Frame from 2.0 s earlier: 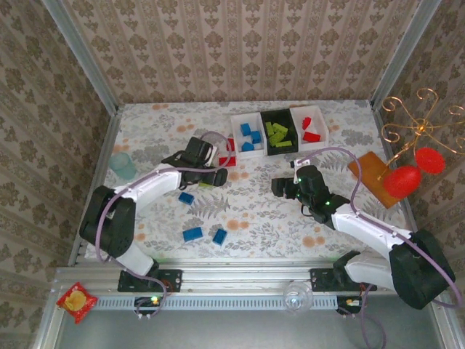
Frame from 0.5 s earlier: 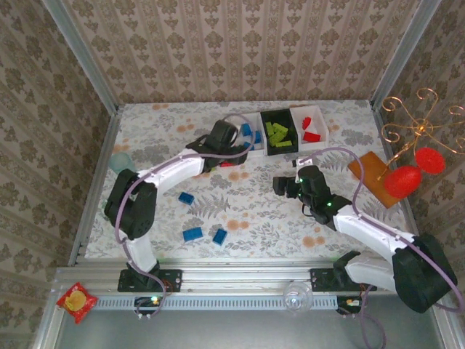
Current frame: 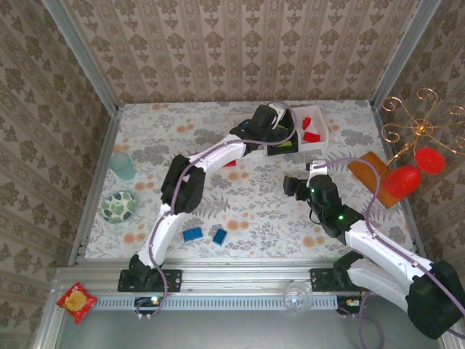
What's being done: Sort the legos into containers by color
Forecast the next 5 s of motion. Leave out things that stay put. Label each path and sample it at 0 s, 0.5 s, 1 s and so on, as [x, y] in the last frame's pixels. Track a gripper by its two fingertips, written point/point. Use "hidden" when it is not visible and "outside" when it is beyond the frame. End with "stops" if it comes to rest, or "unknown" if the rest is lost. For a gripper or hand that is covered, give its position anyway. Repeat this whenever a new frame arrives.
lime green lego brick: hidden hidden [211, 167] [208, 163] [206, 159] stops
long red lego brick: [198, 160] [198, 160] [198, 161] [197, 163] [195, 165] [202, 170] [244, 190] [248, 188] hidden hidden hidden
robot's left gripper: [267, 124]/[282, 131] [267, 123]/[285, 132] [198, 145]/[218, 147] [189, 158]/[206, 157] [192, 158]/[203, 157] [193, 166]/[201, 166] [242, 181]/[253, 182] [202, 169]/[218, 167] [191, 172]/[208, 170] stops
robot's right gripper: [289, 176]/[312, 176] [290, 176]/[312, 176] [259, 177]/[280, 173] [255, 181]/[276, 175] [257, 179]/[278, 174] [258, 179]/[279, 174] [276, 174]/[299, 173] [258, 194]/[280, 192] [236, 193]/[257, 191] [234, 185]/[246, 183] [257, 168]/[264, 167]

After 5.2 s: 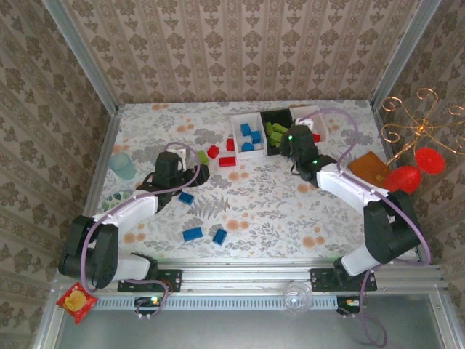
small blue lego brick: [186, 198] [186, 198] [186, 198] hidden hidden hidden hidden hidden [243, 137] stops
robot's left gripper: [190, 171]/[206, 169] [190, 170]/[206, 168] [187, 172]/[204, 170] [176, 191]/[196, 190] [180, 195]/[198, 195] [186, 197]/[198, 199] [208, 159]/[219, 161] [238, 136]/[249, 138] [235, 126]/[252, 130] [212, 185]/[229, 192] [216, 226]/[230, 233]
robot's right gripper: [286, 139]/[293, 140] [314, 116]/[322, 119] [295, 117]/[310, 120] [241, 168]/[258, 163] [243, 172]/[260, 167] [248, 170]/[265, 167] [262, 171]/[284, 169] [282, 170]/[306, 170] [282, 170]/[307, 170] [281, 171]/[306, 171] [285, 170]/[310, 170]

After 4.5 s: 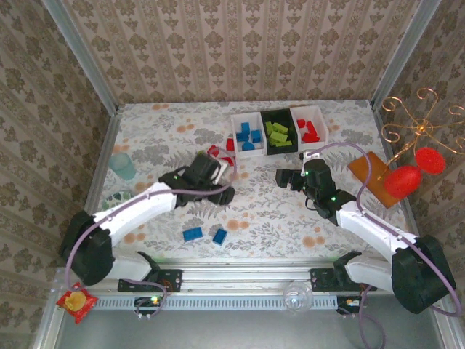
small blue lego brick: [219, 236] [219, 236] hidden hidden hidden hidden [243, 137] stops
robot's left gripper: [212, 186]/[229, 193] [216, 226]/[230, 233] [215, 234]/[223, 238] [226, 170]/[233, 172] [243, 132]/[253, 135] [217, 146]/[234, 151] [180, 218]/[203, 219] [180, 233]/[202, 231] [187, 233]/[203, 233] [215, 168]/[230, 169] [241, 128]/[256, 132]

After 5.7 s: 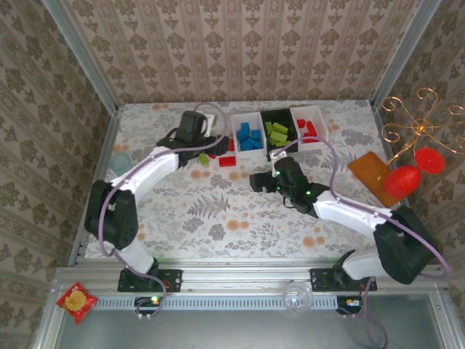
lime green lego brick: [203, 157] hidden hidden hidden hidden [232, 127] [275, 121] hidden [276, 132] stops
robot's left gripper: [206, 139]/[225, 142] [190, 158]/[206, 157] [197, 159]/[211, 159] [197, 158]/[208, 158] [191, 160]/[198, 160] [225, 132]/[232, 133] [269, 123]/[276, 125] [261, 127]/[275, 132] [186, 138]/[205, 137] [171, 159]/[190, 156] [168, 162]/[187, 159]
robot's right gripper: [255, 175]/[278, 170] [246, 174]/[269, 168] [254, 177]/[277, 170] [250, 177]/[272, 170] [251, 178]/[274, 171] [279, 166]/[304, 165] [292, 168]/[318, 170] [277, 175]/[301, 174] [227, 168]/[251, 163] [219, 166]/[241, 162] [220, 165]/[238, 162]

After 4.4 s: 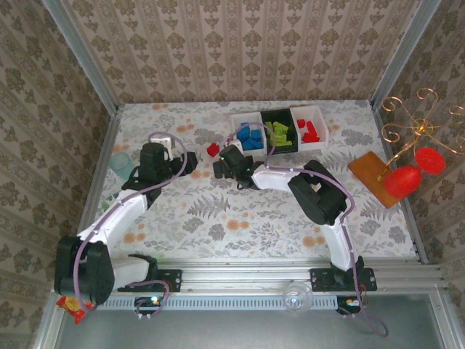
long red lego brick: hidden hidden hidden [264, 133] hidden hidden hidden hidden [302, 127] stops
robot's left gripper: [174, 159]/[192, 156] [168, 162]/[187, 158] [169, 162]/[187, 158] [172, 161]/[190, 157] [174, 161]/[191, 158] [176, 161]/[193, 158] [177, 162]/[194, 158] [169, 168]/[187, 164] [165, 171]/[183, 166] stops
robot's right gripper: [220, 166]/[242, 162] [220, 165]/[239, 162] [222, 164]/[236, 162] [247, 145]/[261, 145] [270, 121]/[284, 124] [298, 118]/[312, 123] [299, 117]/[317, 123] [213, 137]/[232, 132] [199, 140]/[215, 135] [202, 143]/[218, 139] [201, 151]/[215, 147]

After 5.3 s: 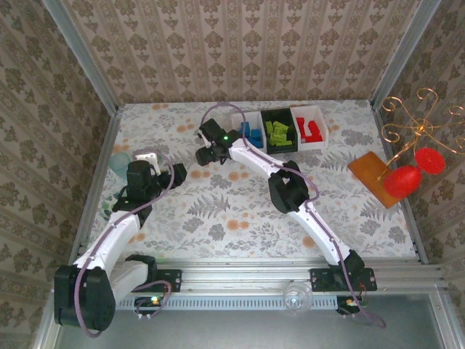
lime green lego brick: [278, 137] [278, 137] [278, 137] [278, 137] [278, 137] [279, 136] [284, 135] [288, 134] stops
lime green lego brick: [276, 132] [276, 132] [276, 132] [276, 132] [276, 132] [277, 132] [283, 130] [287, 129] stops
long red lego brick: [314, 129] [314, 129] [314, 129] hidden hidden [316, 128] [320, 126] [324, 125] stops
long red lego brick: [302, 127] [302, 127] [302, 127] hidden [302, 127] [302, 127] [307, 126] [311, 125] stops
small red lego brick: hidden hidden hidden hidden hidden [309, 131] [313, 129] [317, 128] stops
long blue lego brick: [254, 142] [254, 142] hidden [254, 142] [254, 142] hidden hidden hidden [264, 139] hidden hidden
white plastic bin: [248, 135] [248, 135] [248, 135] [248, 135] [248, 135] [249, 134] [253, 132] [257, 130] stops
black plastic bin: [279, 132] [279, 132] [279, 132] [279, 132] [279, 132] [280, 131] [284, 129] [289, 128] stops
white plastic bin: [310, 128] [310, 128] [310, 128] [310, 128] [310, 128] [310, 128] [315, 126] [319, 125] stops
robot's left gripper: [164, 171]/[182, 167] [163, 171]/[181, 166] [170, 169]/[187, 164] [188, 169]/[204, 167] [186, 170]/[204, 168] [176, 172]/[194, 168] stops
robot's right gripper: [203, 159]/[217, 153] [206, 157]/[215, 153] [243, 141]/[253, 139] [305, 124]/[316, 127] [296, 122]/[314, 124] [209, 145]/[224, 140] [212, 142]/[227, 139] [221, 141]/[237, 138] [223, 147]/[237, 145] [229, 142]/[238, 141] [226, 144]/[234, 143]

